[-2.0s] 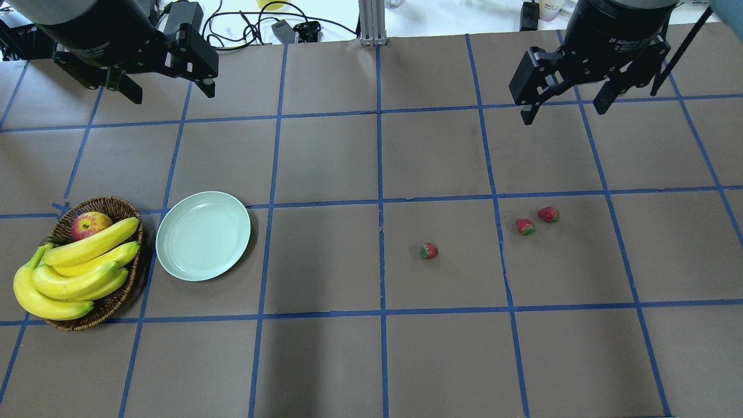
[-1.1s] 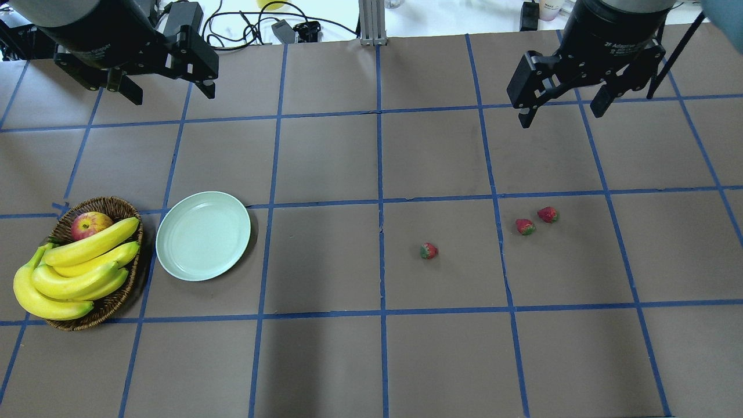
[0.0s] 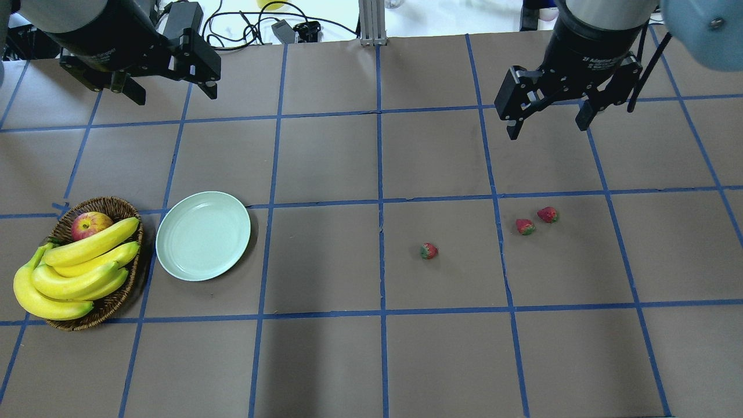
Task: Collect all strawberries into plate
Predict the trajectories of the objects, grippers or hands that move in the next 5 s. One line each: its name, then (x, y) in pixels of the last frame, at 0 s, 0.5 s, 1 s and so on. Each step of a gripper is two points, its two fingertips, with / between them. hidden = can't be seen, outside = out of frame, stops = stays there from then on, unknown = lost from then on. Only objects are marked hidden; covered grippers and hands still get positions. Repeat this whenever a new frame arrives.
red strawberry: (428, 251) (428, 251) (428, 251) (428, 251) (405, 245) (365, 234) (333, 228) (320, 234) stops
robot's left gripper: (148, 100)/(213, 93) (147, 101)/(212, 94) (149, 102)/(214, 95) (149, 102)/(214, 96) (147, 102)/(212, 96) (147, 102)/(212, 96) (144, 102)/(209, 95) (144, 101)/(209, 96) (153, 107)/(216, 102) (161, 103)/(222, 98) (167, 98)/(228, 92)
robot's right gripper: (511, 134)/(575, 125) (424, 169)/(478, 163) (410, 232)/(454, 230) (412, 250)/(448, 249) (413, 247)/(429, 247) (358, 231)/(373, 233) (323, 227)/(348, 231) (362, 200)/(405, 203) (462, 196)/(503, 198) (492, 207)/(530, 207) (499, 212)/(534, 211)

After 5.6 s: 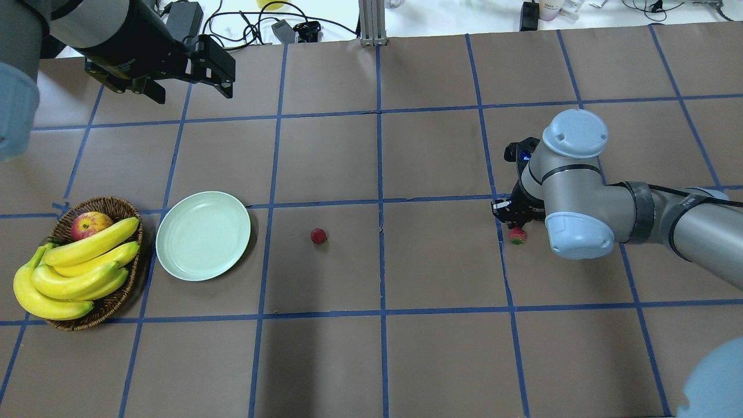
red strawberry: (517, 235) (482, 228) (448, 221) (411, 215) (351, 214) stops
robot's left gripper: (167, 98)/(229, 92) (167, 98)/(228, 91) (165, 97)/(227, 91) (163, 97)/(225, 92) (163, 100)/(224, 94) (162, 100)/(224, 94) (164, 106)/(225, 100) (184, 133)/(240, 126) (232, 177)/(277, 171) (262, 199)/(305, 196) (291, 221)/(330, 217)
robot's right gripper: (509, 224)/(520, 223) (504, 217)/(508, 217) (482, 208)/(486, 209) (412, 202)/(415, 203) (356, 201)/(359, 202) (344, 200)/(367, 204) (396, 175)/(439, 176) (481, 174)/(523, 171) (535, 196)/(574, 189) (536, 217)/(573, 211) (542, 216)/(558, 214)

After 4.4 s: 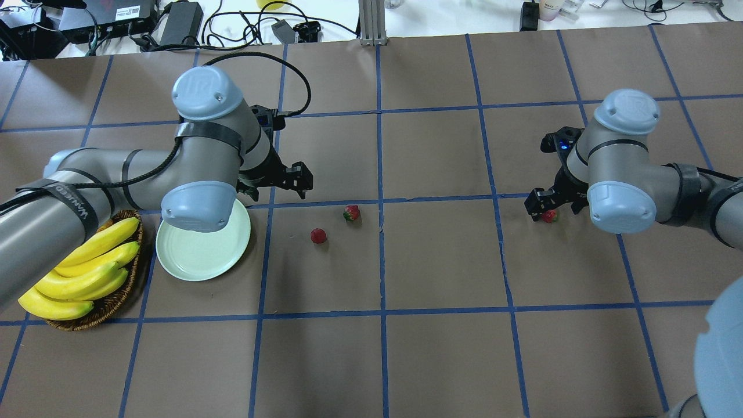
red strawberry: (318, 235) (318, 235) (317, 235) (310, 234) (270, 225) (230, 215) (209, 222) (192, 233) (174, 243) stops
red strawberry: (548, 215) (549, 214) (519, 212) (461, 216) (418, 224) (376, 232) (365, 232) (358, 230) (352, 229) stops
robot's left gripper: (259, 197)/(301, 194) (288, 218)/(327, 214) (295, 236)/(333, 234) (303, 241)/(328, 239) (294, 233)/(309, 232) (232, 220)/(247, 219) (185, 220)/(200, 221) (181, 220)/(195, 221) (184, 213)/(218, 214) (248, 199)/(287, 195) (307, 218)/(345, 208)
robot's right gripper: (536, 215)/(574, 209) (542, 217)/(560, 214) (516, 211)/(530, 209) (449, 216)/(464, 217) (397, 229)/(412, 232) (367, 232)/(381, 236) (346, 226)/(364, 231) (356, 199)/(399, 205) (423, 127)/(476, 134) (490, 83)/(548, 86) (505, 90)/(566, 89)

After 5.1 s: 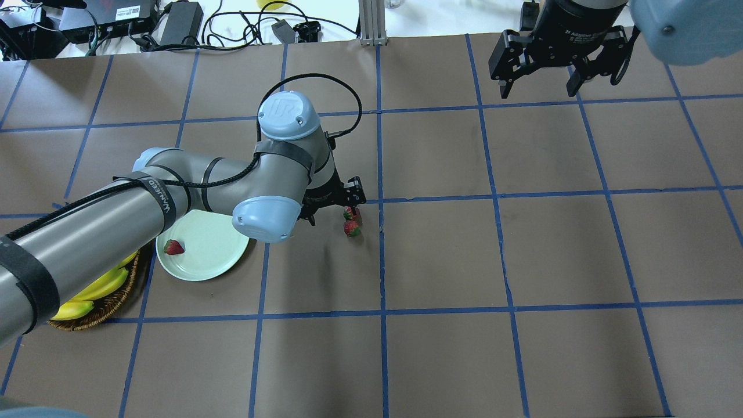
red strawberry: (352, 229) (352, 229) (351, 229) (333, 221) (278, 218) (200, 222) (193, 240) (207, 261) stops
robot's left gripper: (315, 221)/(353, 211) (331, 231)/(366, 221) (343, 234)/(364, 228) (339, 228)/(353, 224) (276, 216)/(291, 214) (195, 225)/(209, 224) (184, 236)/(203, 236) (209, 210)/(251, 208) (280, 197)/(321, 192) (323, 203)/(361, 201) (342, 210)/(367, 209)
robot's right gripper: (504, 93)/(566, 92) (493, 101)/(554, 97) stops

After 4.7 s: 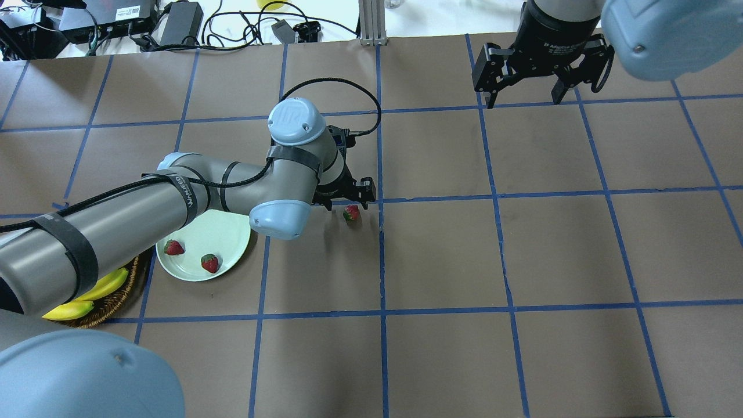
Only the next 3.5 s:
red strawberry: (352, 212) (355, 212) (339, 204) (276, 194) (221, 211) (196, 230) (182, 230) (178, 229)
robot's left gripper: (330, 206)/(367, 204) (349, 212)/(366, 211) (340, 205)/(354, 204) (269, 186)/(283, 186) (213, 210)/(227, 211) (199, 226)/(221, 227) (180, 191)/(224, 191) (182, 124)/(239, 127)

